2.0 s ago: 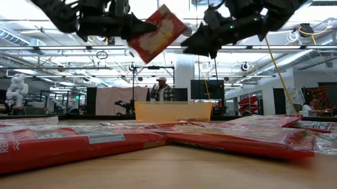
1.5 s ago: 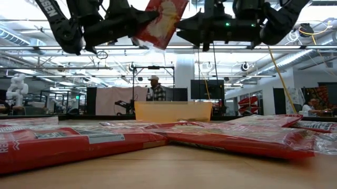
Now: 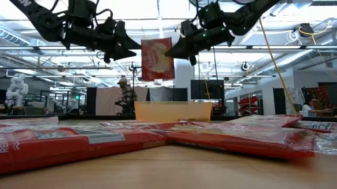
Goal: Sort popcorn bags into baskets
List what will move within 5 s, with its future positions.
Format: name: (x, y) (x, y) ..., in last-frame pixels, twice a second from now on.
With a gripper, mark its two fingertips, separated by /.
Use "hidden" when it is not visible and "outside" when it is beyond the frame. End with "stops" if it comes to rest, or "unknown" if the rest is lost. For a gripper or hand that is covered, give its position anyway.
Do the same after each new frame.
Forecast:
red popcorn bag: (157, 60) (156, 61) (154, 68) (156, 81) (157, 94) (157, 106) (156, 119) (156, 119) (156, 119) (156, 119) hidden
red popcorn bag: (136, 125) (136, 125) (136, 125) (136, 125) (136, 125) (136, 125) (136, 125) (136, 125) (136, 125) (138, 124) (149, 117)
robot's left gripper: (137, 55)/(142, 49) (146, 58)/(148, 53) (146, 62)/(146, 61) (153, 75)/(153, 74) (153, 89)/(154, 88) (149, 94)/(152, 93) (144, 94)/(150, 92) (153, 80)/(156, 78) (136, 85)/(136, 81) (109, 114)/(108, 109) (112, 129)/(110, 130)
robot's right gripper: (166, 55)/(167, 56) (165, 56)/(165, 56) (171, 64)/(173, 67) (192, 50)/(196, 54) (201, 50)/(204, 55) (201, 50)/(204, 55) (201, 51)/(204, 55) (198, 66)/(200, 71) (198, 65)/(198, 71) (198, 76)/(197, 82) (192, 73)/(190, 79)

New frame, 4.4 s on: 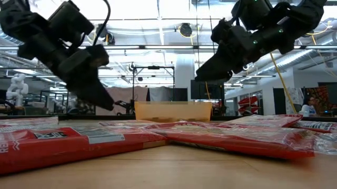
red popcorn bag: (136, 125) (147, 118) (157, 112) (166, 105) (164, 95) (162, 85) (164, 78) (165, 71) (152, 54) (140, 36) (153, 11)
robot's left gripper: (113, 109)/(113, 104) (109, 130)/(107, 131) (129, 112)/(129, 112) (145, 84)/(145, 84) (152, 75)/(152, 75) (152, 61)/(152, 61) (144, 41)/(145, 36) (160, 46)/(163, 40) (154, 45)/(154, 45) (130, 22)/(130, 21) outside
robot's right gripper: (197, 74)/(197, 80) (192, 73)/(190, 79) (191, 80)/(194, 87) (191, 82)/(194, 91) (182, 101)/(184, 108) (183, 79)/(183, 80) (192, 72)/(192, 73) (178, 59)/(178, 59) (180, 63)/(181, 64) (172, 65)/(177, 69) (168, 22)/(170, 31)

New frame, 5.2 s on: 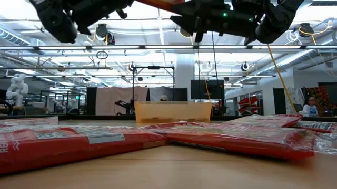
red popcorn bag: (158, 1) (160, 1) (163, 0) (162, 1) (163, 14) (166, 46) (165, 57) (162, 53) (166, 40) (166, 16) (169, 16)
robot's left gripper: outside outside outside outside outside (155, 32)/(154, 24) (165, 55)/(165, 50) (159, 48)/(159, 47) (159, 34)/(159, 34) (156, 3)/(156, 3) (162, 12)/(162, 12)
robot's right gripper: (169, 9)/(171, 19) (173, 1)/(173, 5) outside/(174, 4) outside/(174, 2) (172, 12)/(172, 12) (186, 58)/(186, 59) (186, 72)/(186, 73) (186, 66)/(187, 69) (180, 53)/(182, 57) (181, 17)/(183, 23) (182, 17)/(183, 20)

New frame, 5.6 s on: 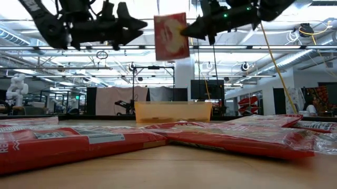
red popcorn bag: (172, 38) (178, 60) (184, 82) (190, 103) (190, 113) (190, 117) stops
red popcorn bag: (25, 123) (25, 123) (25, 123) (25, 123) (25, 123) (25, 123) (25, 123) (25, 123) (25, 123) (30, 122) (112, 96)
robot's left gripper: (144, 32)/(148, 25) (139, 45)/(142, 37) (140, 41)/(142, 35) (140, 42)/(142, 36) (140, 43)/(142, 37) (133, 78)/(135, 73) (94, 112)/(94, 111) (56, 117)/(50, 116) (55, 120)/(50, 118) (63, 120)/(63, 120) (118, 68)/(118, 68)
robot's right gripper: (182, 35)/(182, 35) (191, 69)/(191, 69) (194, 87)/(194, 87) (197, 91)/(199, 93) (194, 80)/(198, 84) (181, 57)/(181, 62) (188, 60)/(185, 65) (192, 62)/(190, 66) (192, 62)/(190, 66) (191, 58)/(189, 63) (187, 56)/(188, 60)

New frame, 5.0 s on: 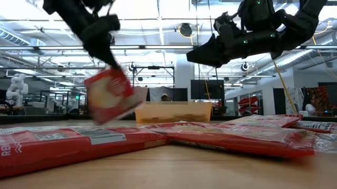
red popcorn bag: (112, 96) (125, 77) (138, 58) (151, 39) (156, 50) (160, 61) (160, 60) (156, 52) (153, 44) (156, 28) (161, 20)
robot's left gripper: (118, 68)/(118, 68) (142, 25)/(142, 25) (145, 15)/(145, 15) (145, 13)/(145, 13) (137, 18)/(138, 16) (148, 30)/(148, 21) (168, 58)/(168, 52) (165, 58)/(165, 57) (150, 39)/(150, 38) (155, 13)/(155, 12) (161, 8)/(161, 7)
robot's right gripper: (187, 56)/(188, 60) (181, 60)/(184, 66) (167, 58)/(169, 65) (152, 52)/(157, 56) (159, 67)/(160, 67) (184, 69)/(184, 69) (189, 75)/(189, 75) (186, 74)/(186, 75) (178, 71)/(181, 74) (175, 42)/(178, 48) (176, 27)/(177, 31)

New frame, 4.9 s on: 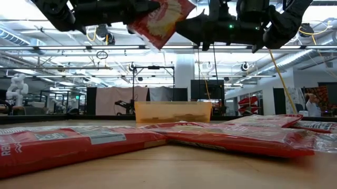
red popcorn bag: (161, 18) (164, 29) (166, 54) (165, 58) (164, 61) (161, 51) (156, 65) (155, 83) (156, 95) (156, 106) (155, 114)
robot's left gripper: (160, 7)/(160, 5) (159, 16)/(159, 13) (144, 48)/(146, 39) (154, 53)/(154, 45) (155, 49)/(155, 48) (152, 40)/(152, 40) (145, 50)/(145, 50) (150, 73)/(150, 73) (150, 84)/(150, 83) (146, 88)/(148, 85) (146, 84)/(150, 80)
robot's right gripper: (176, 26)/(177, 32) (176, 34)/(177, 35) (179, 55)/(179, 55) (180, 61)/(180, 61) (180, 61)/(180, 62) (186, 58)/(187, 63) (201, 61)/(202, 65) (207, 56)/(207, 61) (207, 57)/(207, 62) (207, 57)/(207, 62) (208, 62)/(208, 67)

